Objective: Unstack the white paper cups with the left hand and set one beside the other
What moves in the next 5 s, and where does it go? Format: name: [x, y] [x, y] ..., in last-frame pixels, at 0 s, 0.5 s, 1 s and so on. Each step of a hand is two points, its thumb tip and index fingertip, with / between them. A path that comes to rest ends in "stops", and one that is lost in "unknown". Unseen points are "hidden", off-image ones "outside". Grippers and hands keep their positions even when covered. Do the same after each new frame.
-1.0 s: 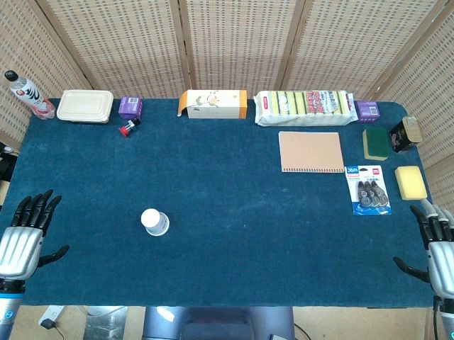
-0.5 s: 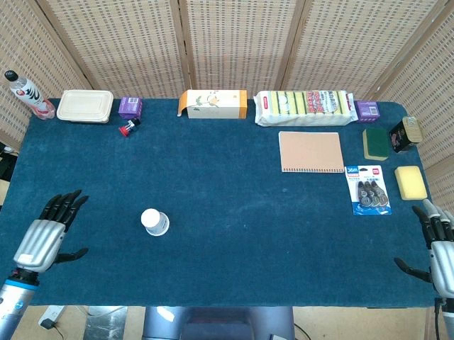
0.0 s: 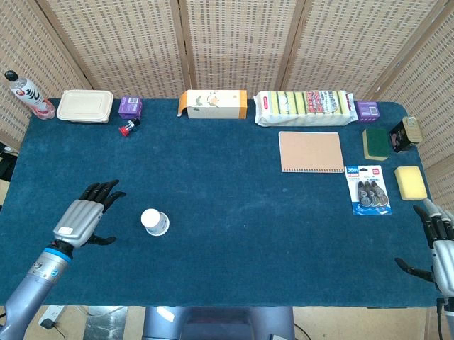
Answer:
white paper cup: [154, 222] [154, 222] [154, 222] [154, 222] [154, 222] [152, 221] [150, 222] [151, 223] [150, 223] [143, 217] [127, 213]
left robot hand: [116, 239]/[126, 193] [138, 236]/[149, 196] [149, 233]/[158, 202] [150, 231]/[159, 204] [150, 230]/[157, 208] [147, 229]/[154, 208] [143, 231]/[151, 208] [144, 232]/[152, 210] [143, 232]/[152, 210] [135, 227]/[143, 204] [118, 223]/[125, 199]

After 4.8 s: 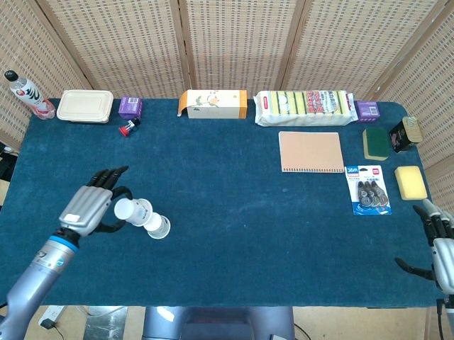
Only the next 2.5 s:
white paper cup: [133, 211] [117, 216] [128, 218] [134, 220] stops
left robot hand: [124, 222]/[131, 198] [109, 225]/[116, 202] [122, 226]/[129, 205] [130, 228]/[138, 198] [113, 229]/[116, 184] [86, 231]/[82, 181]

